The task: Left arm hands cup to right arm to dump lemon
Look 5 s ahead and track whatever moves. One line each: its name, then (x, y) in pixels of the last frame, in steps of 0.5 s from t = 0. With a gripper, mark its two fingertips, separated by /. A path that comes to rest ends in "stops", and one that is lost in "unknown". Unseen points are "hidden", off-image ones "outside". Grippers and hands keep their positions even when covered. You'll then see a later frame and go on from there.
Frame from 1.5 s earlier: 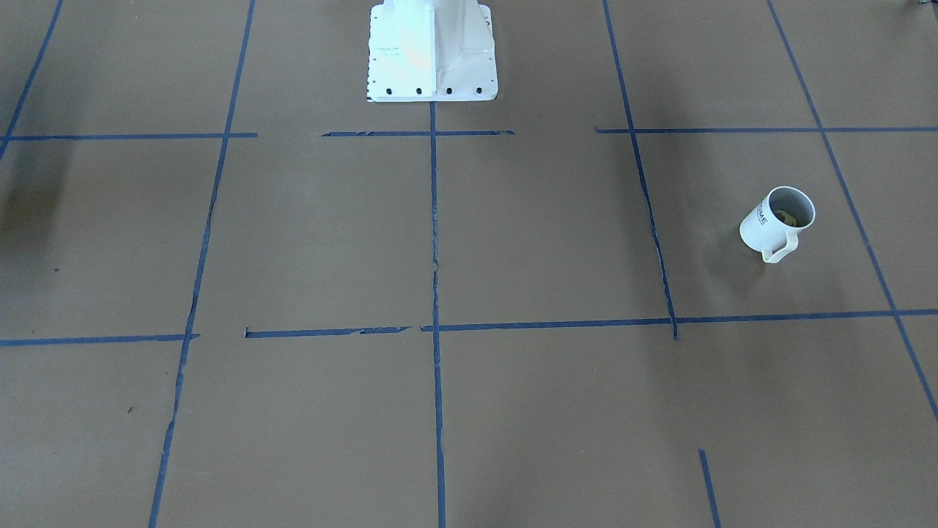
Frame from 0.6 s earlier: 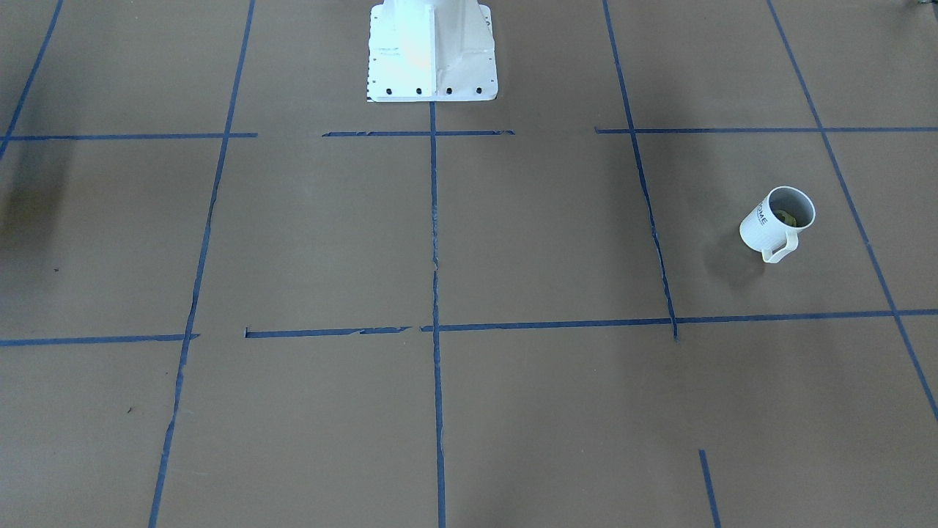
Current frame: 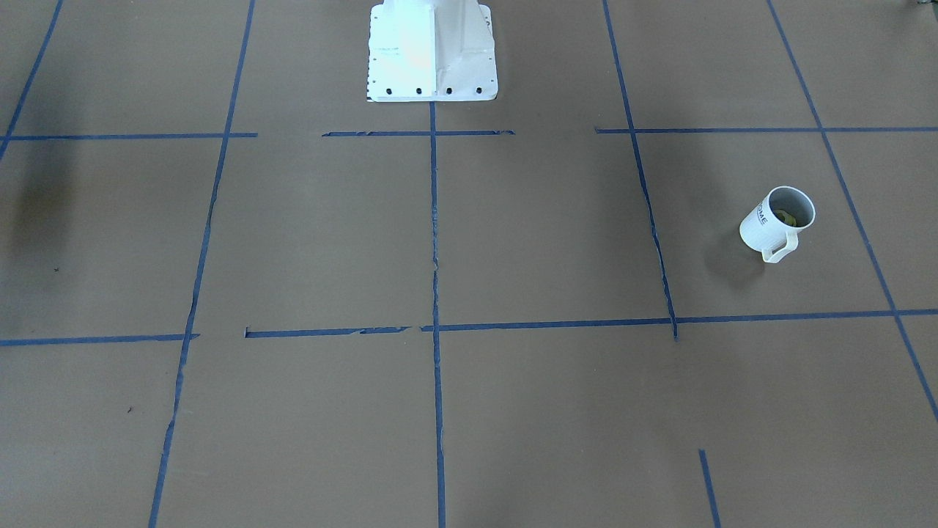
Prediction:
white mug with handle: (777, 224) (777, 224) (777, 224) (777, 224) (776, 224) (772, 216) (770, 233) (767, 250) (720, 260) (633, 259) (561, 254)
yellow-green lemon slice: (787, 219) (787, 219) (787, 219) (787, 219) (787, 219) hidden hidden hidden hidden (641, 254) (567, 249)
robot's left gripper: outside outside/(908, 179) (887, 196)/(835, 193) (843, 201)/(795, 200) (822, 205)/(783, 205) (804, 210)/(799, 210) (823, 214)/(821, 215) (818, 228)/(816, 229) (753, 235)/(752, 236) (640, 226)/(639, 228) (563, 215)/(563, 217)
robot's right gripper: outside outside outside outside outside outside outside outside (52, 225)/outside (185, 242)/(132, 290) (309, 232)/(263, 277)

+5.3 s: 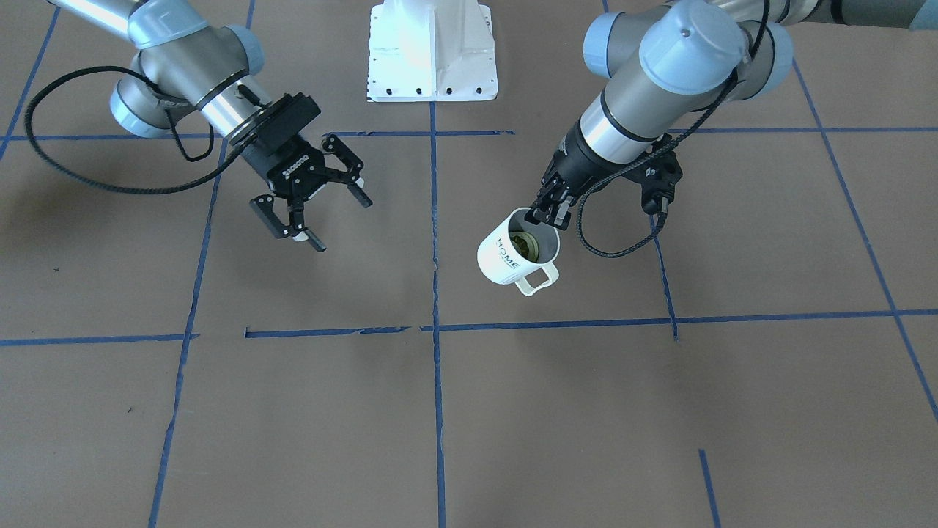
white mug with handle: (517, 251) (481, 236) (444, 221) (427, 208) (419, 197) (413, 188) (409, 184) (404, 189) (400, 193) (328, 196) (214, 197)
yellow-green lemon slice: (522, 246) (485, 232) (448, 218) (431, 204) (422, 193) (416, 184) (412, 181) (407, 186) (403, 190) (331, 194) (218, 198)
robot's left gripper: (532, 217)/(532, 219) (489, 211)/(488, 213) (452, 187)/(452, 189) (436, 172)/(435, 175) (430, 166)/(429, 168) (425, 158)/(425, 160) (421, 146)/(420, 149) (453, 120)/(438, 150) (534, 143)/(505, 178) (611, 194)/(564, 209) (690, 204)/(635, 201)
robot's right gripper: (368, 208)/(324, 250) (424, 178)/(382, 215) (428, 177)/(387, 213) (429, 181)/(388, 216) (429, 181)/(389, 216) (429, 181)/(388, 216) (428, 182)/(389, 216) (424, 186)/(387, 218) (422, 189)/(385, 221) (384, 218)/(342, 246) (287, 259)/(232, 282)

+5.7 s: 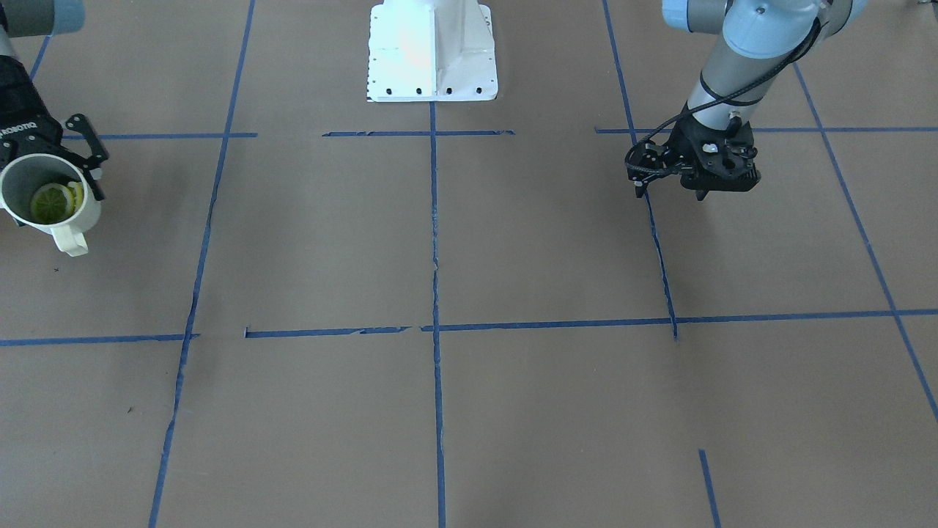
robot's right gripper: (98, 203)/(30, 225) outside outside outside outside outside outside outside outside outside outside

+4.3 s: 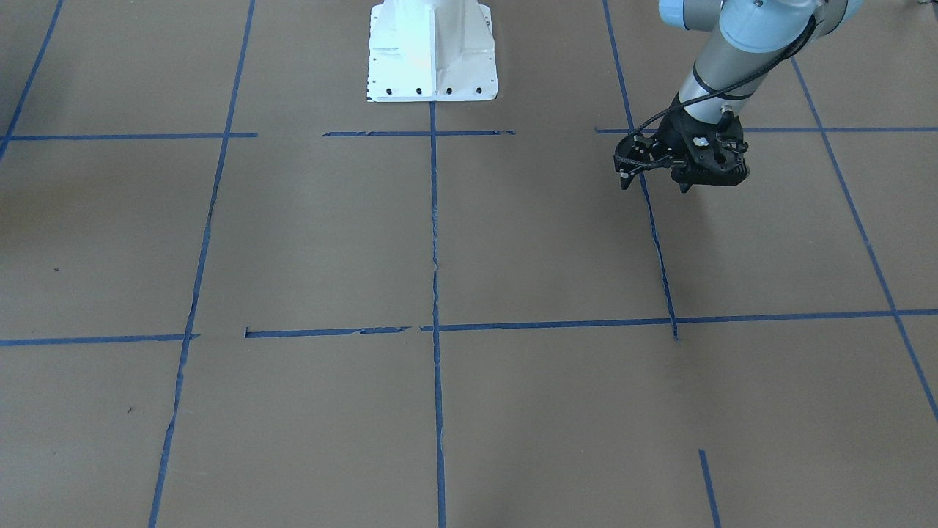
white mug with handle: hidden hidden hidden hidden hidden hidden hidden hidden (3, 286) (86, 275) (218, 259)
robot's left gripper: (679, 189)/(625, 186) (679, 188)/(625, 185) (679, 188)/(625, 185) (679, 189)/(625, 186) (680, 190)/(626, 187) (681, 190)/(627, 188) (681, 190)/(628, 187) (668, 190)/(615, 186) (639, 191)/(585, 184) (633, 180)/(579, 177) (620, 182)/(566, 186)
robot's right gripper: outside outside outside outside outside outside outside outside outside (104, 288)/(38, 318) (292, 259)/(237, 287)

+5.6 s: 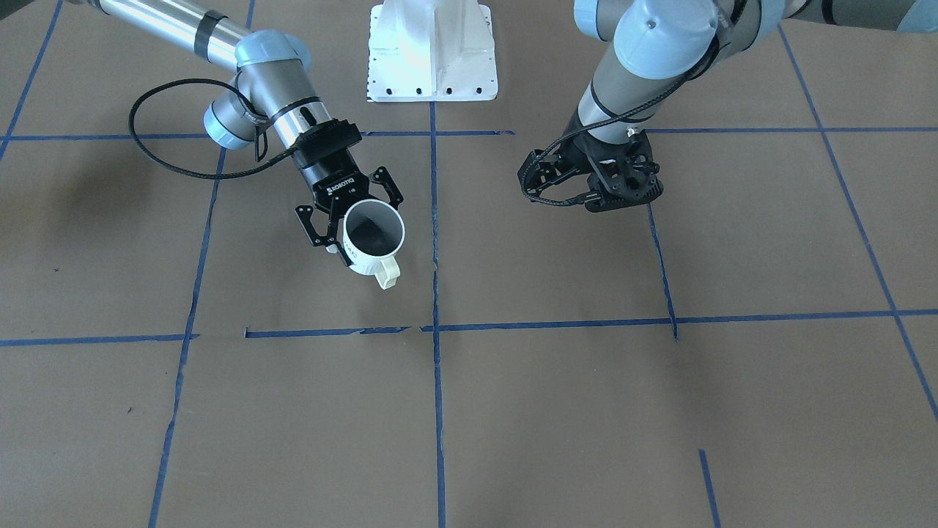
white mug with handle: (372, 239) (391, 239) (410, 239) (421, 235) (428, 230) (429, 229) (430, 228) (433, 226) (436, 227) (441, 233) (487, 250)
robot's left gripper: (587, 187)/(532, 196) (532, 183)/(476, 195) (497, 192)/(443, 207) (487, 198)/(434, 215) (486, 199)/(435, 216) (474, 202)/(442, 213) (463, 208)/(452, 212) (464, 209)/(452, 212) (461, 211)/(459, 212) (463, 212)/(461, 213) (482, 236)/(480, 237)
robot's right gripper: (400, 241)/(354, 265) (434, 243)/(388, 266) (441, 240)/(395, 264) (448, 232)/(402, 255) (454, 228)/(408, 251) (453, 228)/(408, 251) (454, 227)/(409, 250) (456, 224)/(411, 247) stops

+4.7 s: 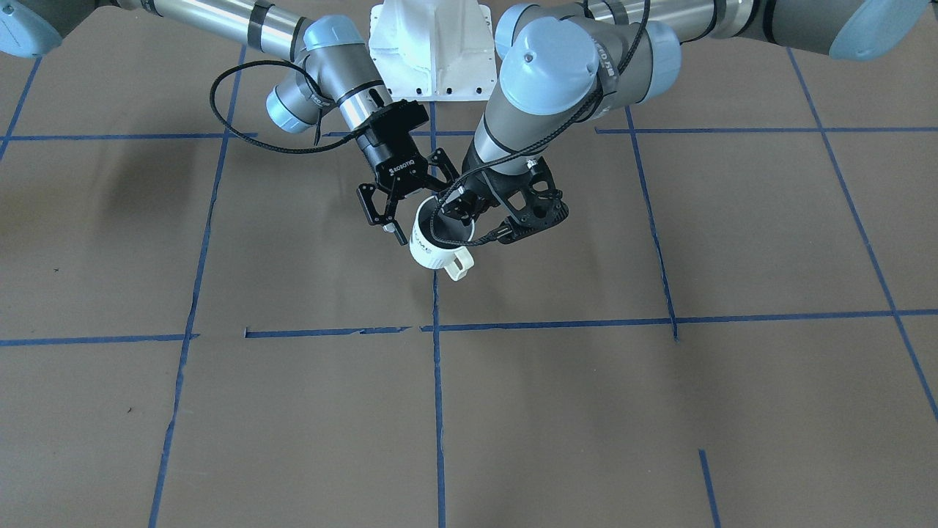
white mug with handle: (443, 236) (528, 263) (614, 290) (693, 285) (757, 250) (797, 224) (805, 208) (783, 215) (770, 218) stops
robot's left gripper: (468, 219)/(465, 220) (509, 259)/(506, 259) (619, 294)/(617, 295) (731, 271)/(728, 271) (801, 236)/(798, 236) (838, 211)/(836, 211) (842, 197)/(840, 197) (819, 208)/(817, 208) (792, 208)/(790, 208) stops
robot's right gripper: (457, 219)/(408, 244) (457, 217)/(409, 243) (465, 210)/(416, 237) (452, 233)/(401, 259) (388, 284)/(331, 308) (238, 313)/(171, 337) (86, 300)/(17, 325) outside outside outside outside

